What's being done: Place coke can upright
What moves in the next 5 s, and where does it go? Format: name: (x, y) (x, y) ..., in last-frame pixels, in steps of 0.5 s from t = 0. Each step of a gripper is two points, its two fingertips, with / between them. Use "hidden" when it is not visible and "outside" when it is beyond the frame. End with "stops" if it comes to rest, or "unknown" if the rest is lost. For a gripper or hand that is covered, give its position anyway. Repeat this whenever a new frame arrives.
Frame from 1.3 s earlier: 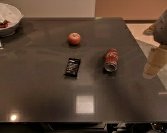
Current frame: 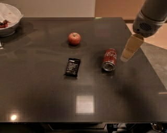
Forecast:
red coke can: (109, 59) (111, 60) (111, 60) (110, 60) (110, 60) (110, 60) (111, 60) (111, 60) (112, 61) (112, 57) (112, 53)
robot gripper: (123, 60)/(138, 28) (115, 56)/(135, 30) (108, 55)/(134, 35) (102, 55)/(132, 41) (98, 55)/(130, 45) (96, 54)/(129, 47) (97, 55)/(127, 51) (101, 58)/(123, 55) (104, 59)/(120, 57) (104, 54)/(118, 51) (104, 49)/(116, 45)

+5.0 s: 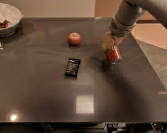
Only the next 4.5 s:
red coke can: (112, 53) (114, 48) (113, 44) (112, 42) (112, 44) (113, 46) (113, 48) (113, 49) stops
robot gripper: (104, 49)/(116, 45) (106, 46)/(113, 40) (106, 43)/(112, 35) (106, 42)/(112, 32) (107, 45)/(114, 33) (109, 48)/(116, 35) (110, 49)/(117, 36) (110, 50)/(117, 38) (110, 51)/(118, 39) (111, 51)/(118, 39)

